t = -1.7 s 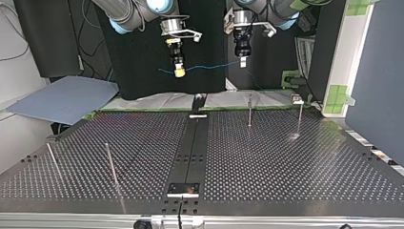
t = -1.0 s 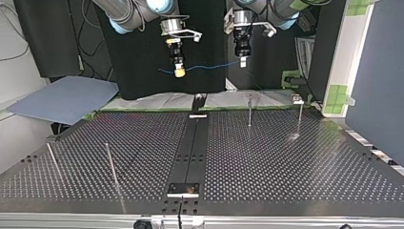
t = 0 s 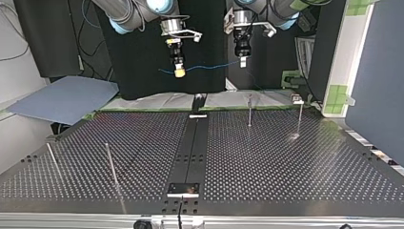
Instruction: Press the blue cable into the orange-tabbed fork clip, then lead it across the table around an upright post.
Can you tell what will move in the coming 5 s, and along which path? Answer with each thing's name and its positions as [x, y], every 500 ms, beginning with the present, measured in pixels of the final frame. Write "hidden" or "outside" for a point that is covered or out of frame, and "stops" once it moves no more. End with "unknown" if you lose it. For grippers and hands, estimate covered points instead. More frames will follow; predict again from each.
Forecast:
blue cable: [213, 67] [215, 66] [216, 65] [218, 72] [224, 82] [234, 85] [237, 81] [237, 85] [236, 81] [234, 81] [232, 83]
robot's left gripper: [243, 66] [239, 64] [234, 59] [230, 68] [243, 76] [260, 79] [267, 77] [266, 87] [266, 90] [265, 85] [261, 88]
robot's right gripper: [181, 73] [186, 72] [192, 77] [192, 81] [199, 97] [204, 97] [208, 89] [210, 89] [208, 83] [204, 79] [202, 86]

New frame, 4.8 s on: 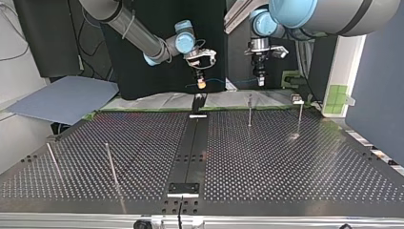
blue cable: [232, 82] [231, 85] [232, 86] [235, 87] [238, 93] [238, 97] [238, 98] [237, 99] [235, 98] stops
robot's left gripper: [262, 85] [262, 88] [265, 81] [262, 76] [264, 83] [266, 89] [266, 94] [265, 97] [265, 102] [266, 104] [266, 108]
robot's right gripper: [203, 84] [198, 87] [198, 90] [201, 93] [201, 94] [202, 94] [200, 95] [200, 95] [197, 95] [193, 95] [194, 104]

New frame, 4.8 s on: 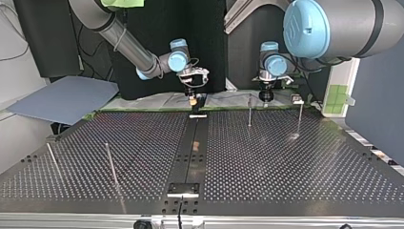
blue cable: [234, 97] [233, 100] [231, 104] [231, 106] stops
robot's left gripper: [266, 106] [268, 110] [269, 112] [270, 110] [267, 103] [263, 98] [263, 98] [258, 97] [256, 96] stops
robot's right gripper: [194, 100] [191, 109] [188, 113] stops

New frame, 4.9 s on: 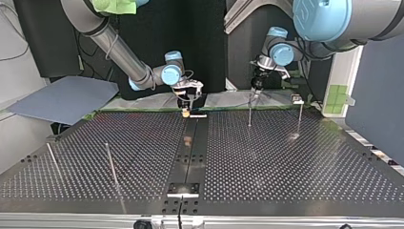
robot's left gripper: [255, 94] [253, 93] [254, 93] [248, 90] [245, 85] [235, 92] [222, 100] [228, 98] [234, 102] [240, 105] [238, 106]

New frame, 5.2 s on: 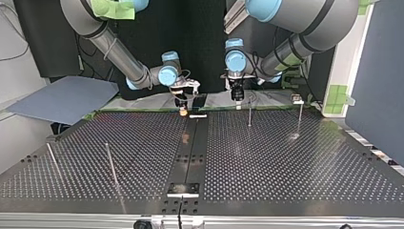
blue cable: [227, 106] [227, 106] [227, 106] [227, 107] [227, 108] [227, 108] [227, 108] [227, 108] [225, 110] [223, 112] [220, 114]
robot's left gripper: [238, 106] [238, 105] [239, 105] [236, 110] [235, 109] [236, 109] [236, 111] [229, 109] [223, 110] [225, 111] [226, 118]
robot's right gripper: [184, 111] [184, 110] [184, 110] [185, 110] [185, 110] [185, 110] [185, 110] [185, 110] [182, 113] [180, 115] [177, 125]

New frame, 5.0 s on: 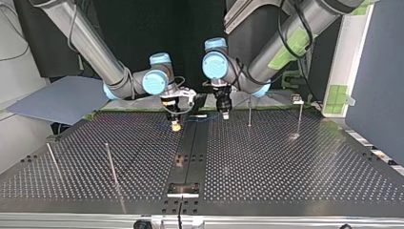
blue cable: [220, 114] [219, 128] [212, 143] [198, 156] [178, 167] [166, 170] [159, 170] [151, 166] [141, 160] [133, 163] [131, 171]
robot's left gripper: [226, 118] [229, 131] [231, 144] [230, 156] [219, 167] [200, 169] [190, 169] [174, 167] [163, 161] [153, 166] [140, 185]
robot's right gripper: [177, 125] [172, 138] [164, 154] [136, 170] [104, 176] [91, 176] [83, 178] [74, 177] [59, 177] [51, 171] [52, 158]

